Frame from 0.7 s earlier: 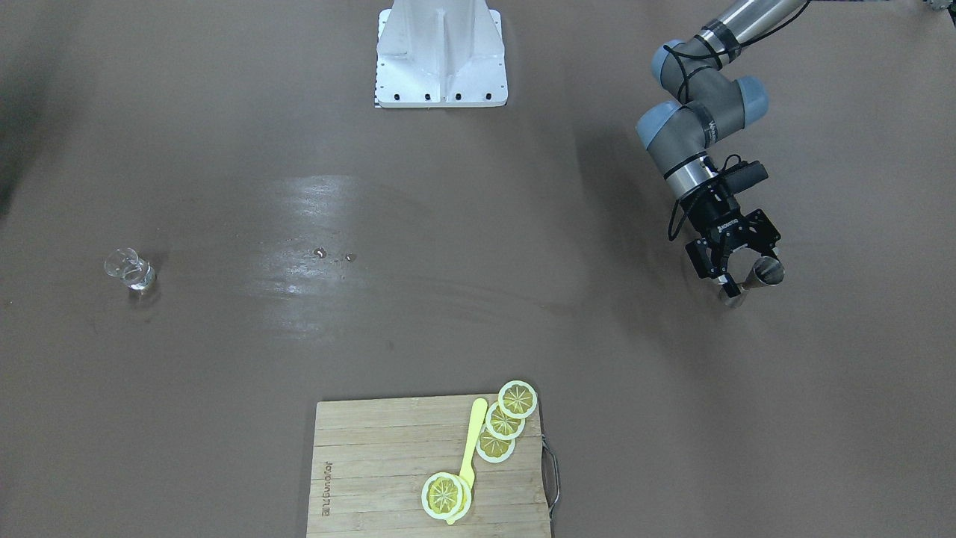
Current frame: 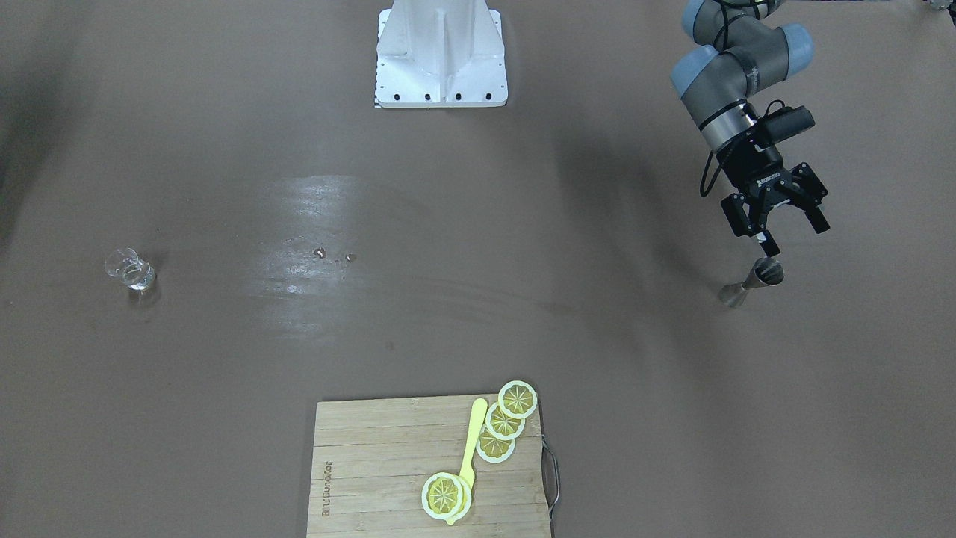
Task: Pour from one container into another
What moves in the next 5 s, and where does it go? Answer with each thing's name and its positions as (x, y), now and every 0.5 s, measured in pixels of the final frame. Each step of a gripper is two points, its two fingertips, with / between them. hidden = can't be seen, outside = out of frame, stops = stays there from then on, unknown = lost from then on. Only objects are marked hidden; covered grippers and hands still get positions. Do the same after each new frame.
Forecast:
robot's left gripper: (831, 229)/(783, 252) (817, 226)/(757, 249) (749, 249)/(681, 257) (732, 265)/(665, 255) (782, 271)/(717, 248) (891, 269)/(821, 242) outside/(921, 207) outside outside outside outside

